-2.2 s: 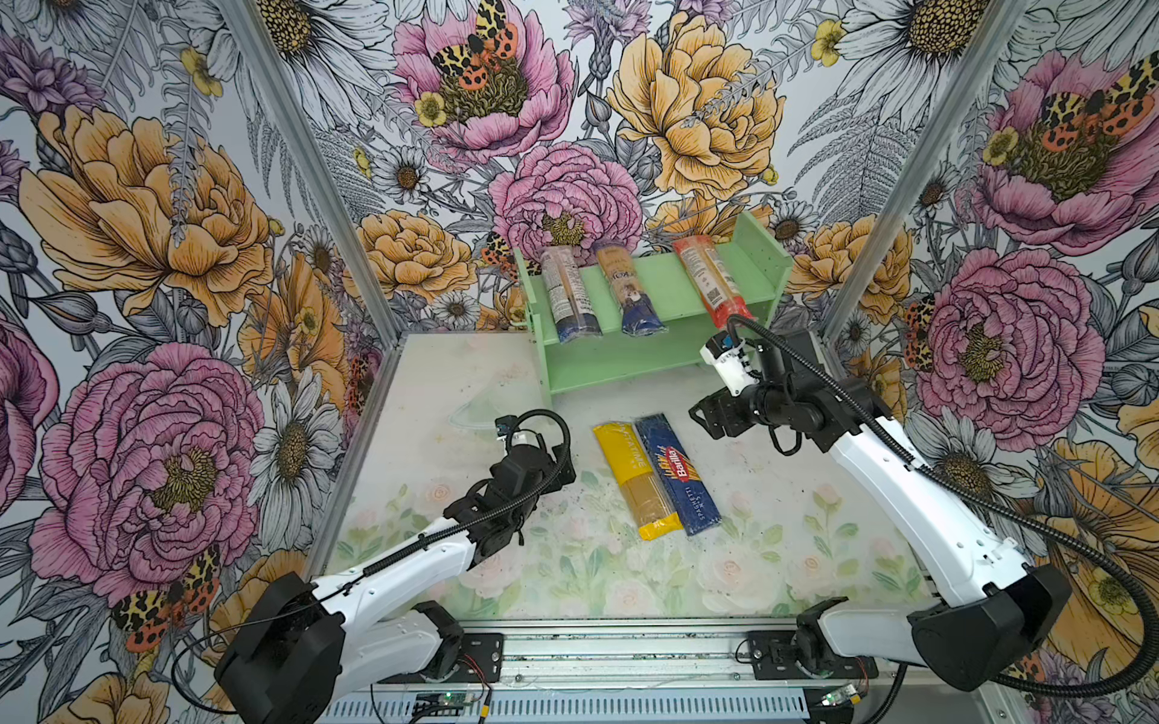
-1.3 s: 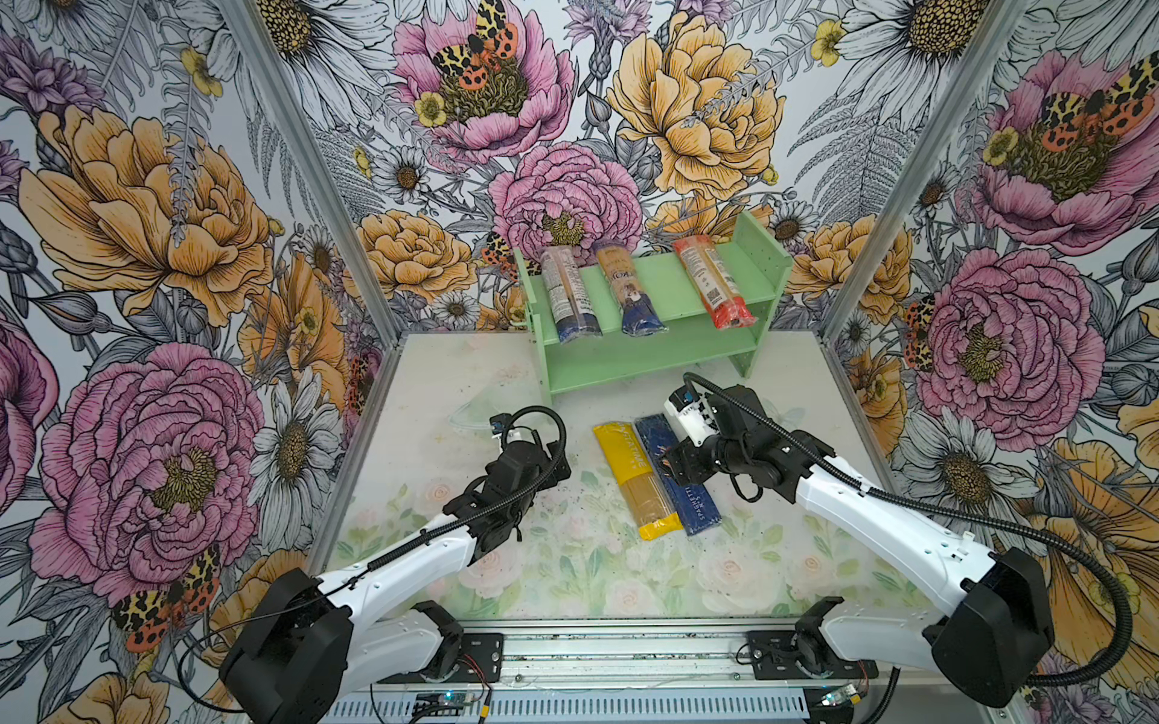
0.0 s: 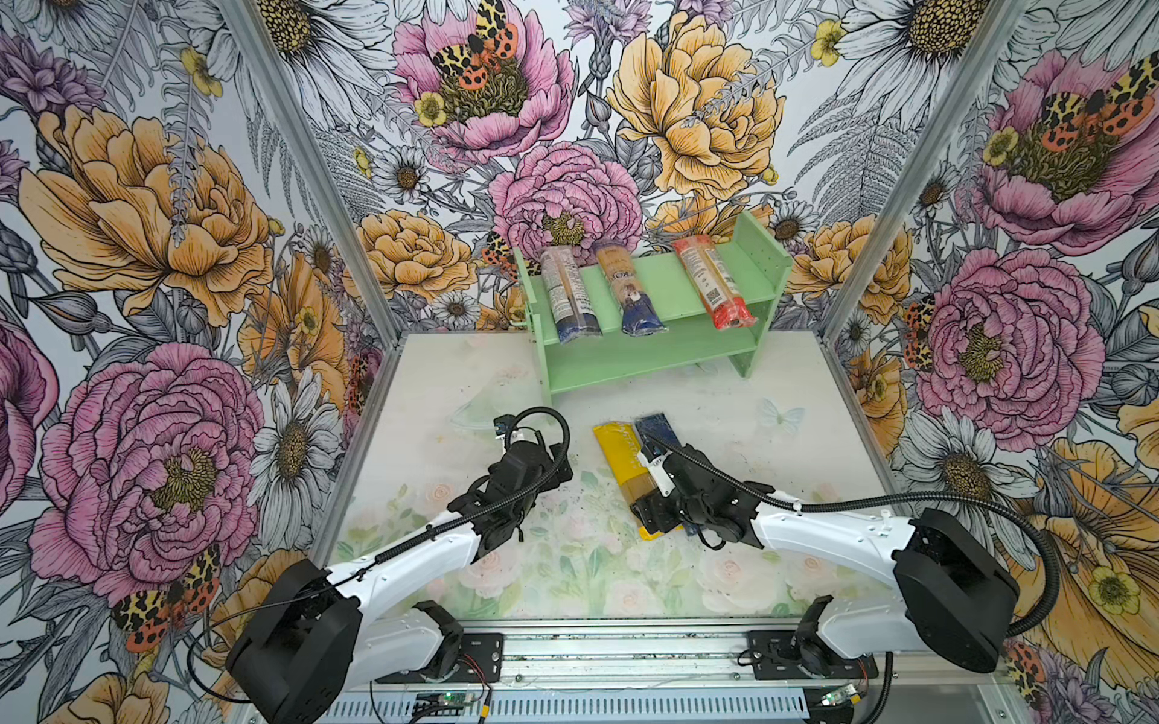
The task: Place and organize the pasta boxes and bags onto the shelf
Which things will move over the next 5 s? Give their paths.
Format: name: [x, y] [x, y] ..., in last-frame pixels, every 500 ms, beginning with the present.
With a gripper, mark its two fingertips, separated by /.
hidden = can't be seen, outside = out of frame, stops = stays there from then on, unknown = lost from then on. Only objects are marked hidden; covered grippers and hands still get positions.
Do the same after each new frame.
robot's left gripper: [521, 460]/[564, 447] [521, 461]/[564, 448] [523, 465]/[565, 451] [522, 463]/[564, 448] [518, 475]/[560, 460] [517, 478]/[559, 463] [515, 487]/[557, 472] [514, 482]/[555, 468] [516, 486]/[557, 472] stops

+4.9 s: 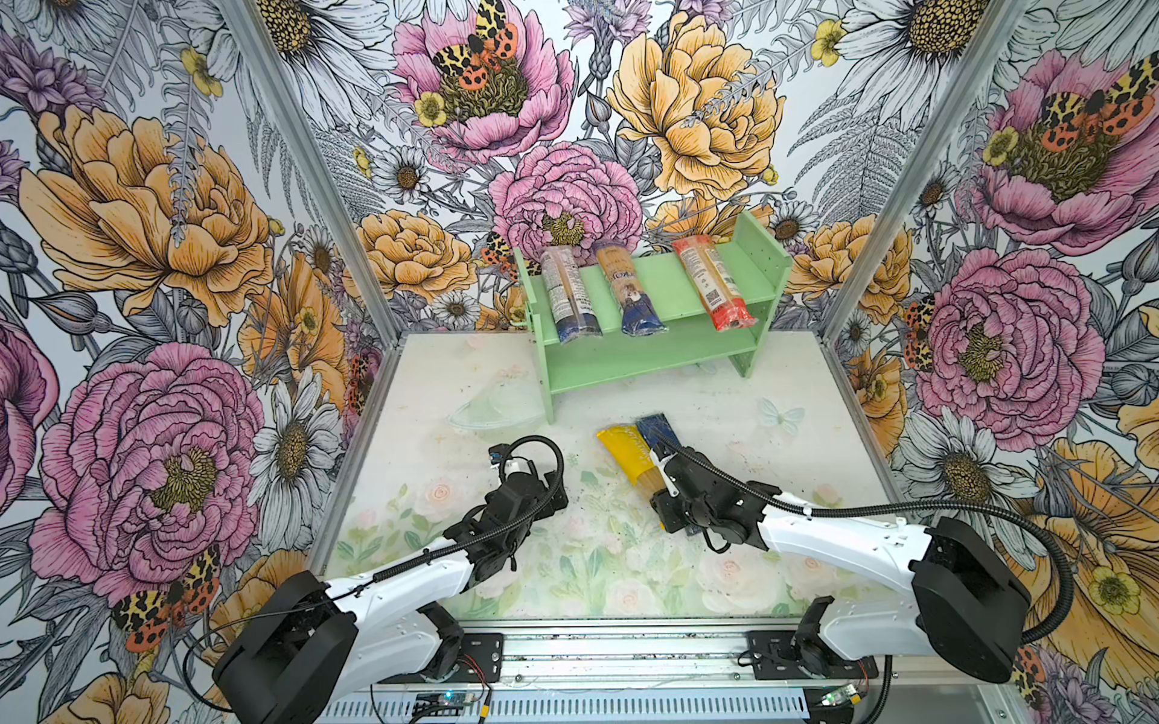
yellow spaghetti bag: [643, 478] [654, 460] [659, 436] [656, 427] [650, 400] [645, 384] [640, 373] [636, 367] [630, 362] [625, 357] [617, 355]
robot's right gripper: [653, 503]/[669, 495] [662, 482]/[679, 476] [667, 462]/[683, 458] [667, 452]/[681, 450] [662, 429]/[675, 429] [654, 410]/[666, 410] [648, 401]/[660, 402] [643, 391]/[654, 393] [633, 385]/[644, 387] [625, 377]/[636, 379] [616, 378]/[627, 380]

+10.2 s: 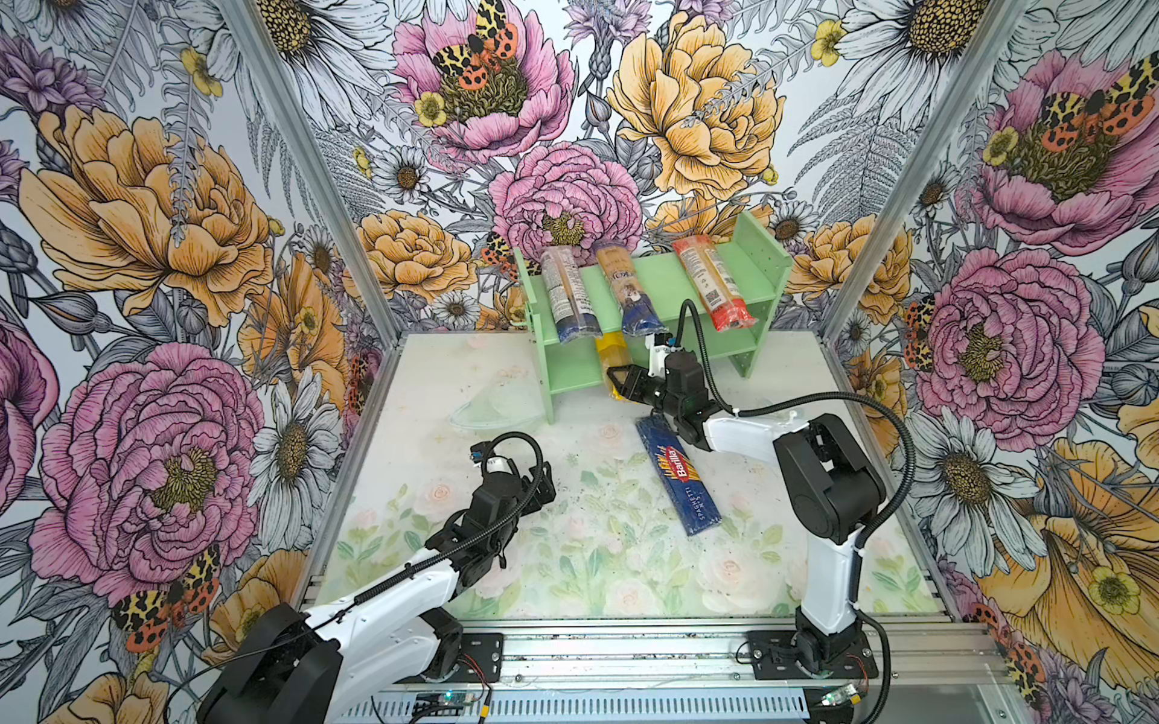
robot's right gripper: [611, 368]/[623, 372] [611, 368]/[623, 372] [611, 367]/[624, 371] [612, 366]/[625, 371] [613, 364]/[627, 369] [615, 361]/[628, 367] [616, 362]/[630, 367] [617, 363]/[630, 368] [617, 354]/[635, 359] [617, 362]/[636, 366] [625, 375]/[647, 374]

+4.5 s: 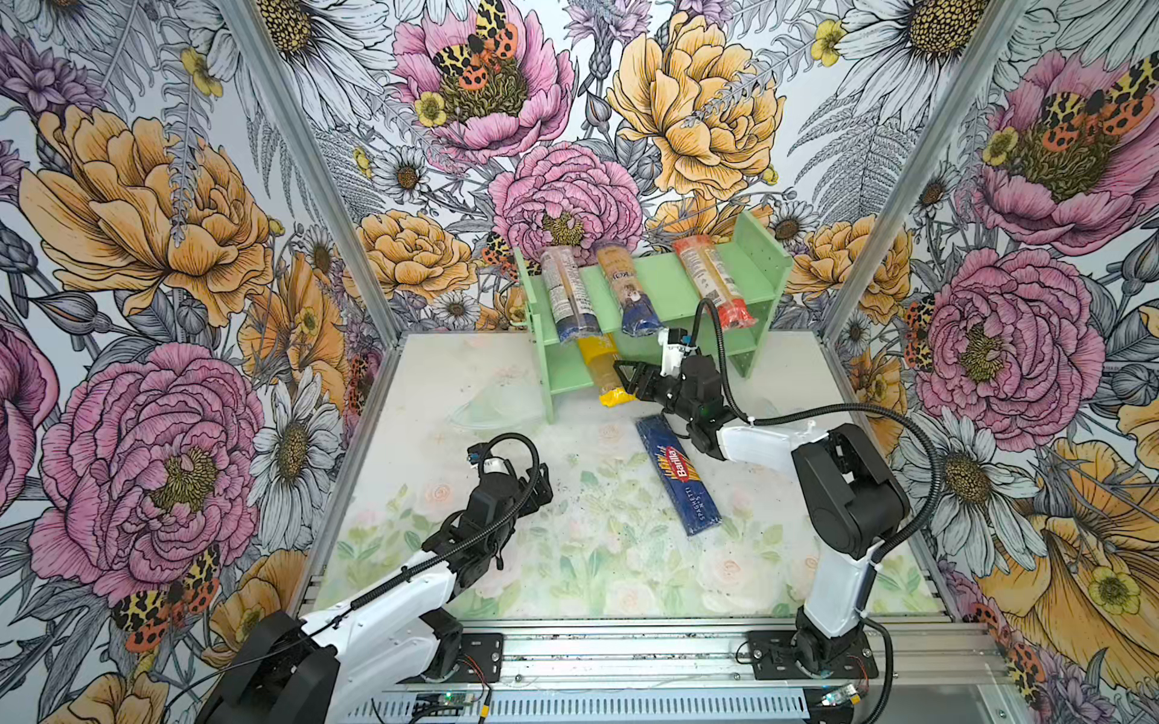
robot's right gripper: [617, 362]/[636, 366] [625, 375]/[647, 374] [644, 421]/[670, 416] [673, 482]/[703, 481] [670, 497]/[705, 493] [679, 503]/[717, 499] [676, 517]/[719, 510] [673, 520]/[710, 510] [678, 514]/[699, 509] [686, 515]/[705, 513] [692, 504]/[708, 506]

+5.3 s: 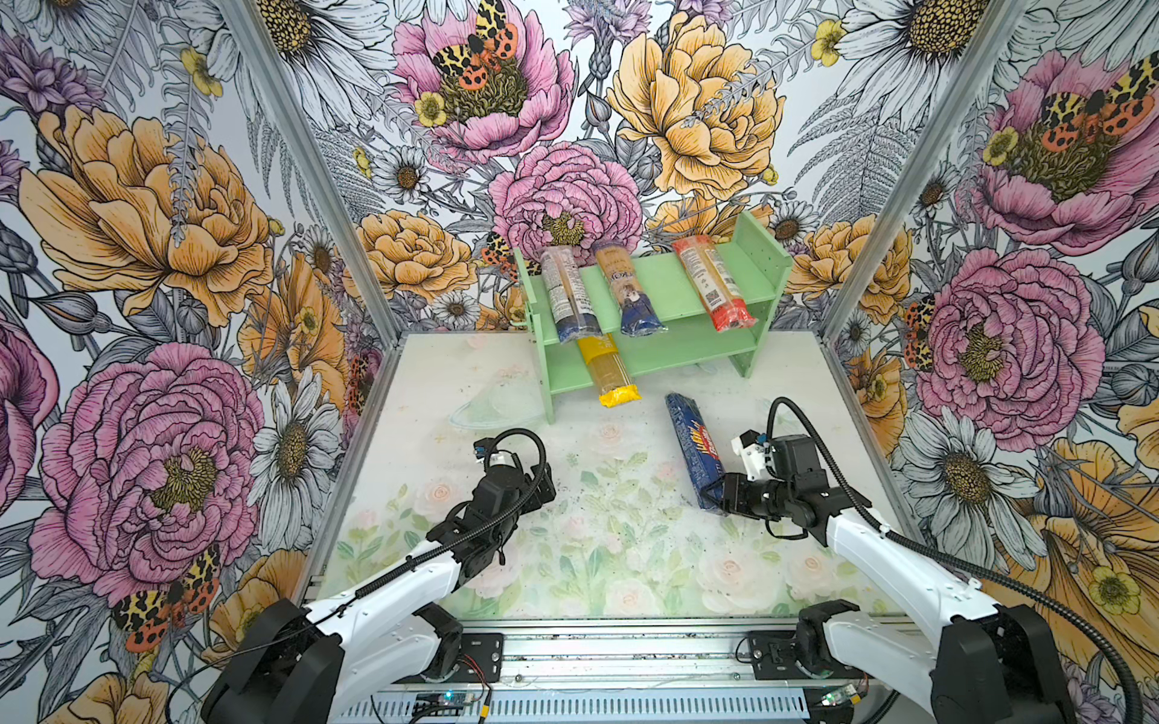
blue Barilla pasta pack: [697, 451] [713, 424] [726, 411] [723, 389] [721, 380] [710, 368] [699, 360] [708, 376] [697, 380] [694, 367] [692, 357]
robot's right gripper: [701, 492]/[716, 496] [715, 462]/[726, 468] [725, 449]/[737, 456] [723, 426]/[735, 433] [721, 415]/[732, 422] [712, 405]/[724, 411] [700, 396]/[713, 399] [709, 417]/[725, 417] [705, 421]/[723, 416] [704, 399]/[722, 392] [705, 395]/[723, 387]

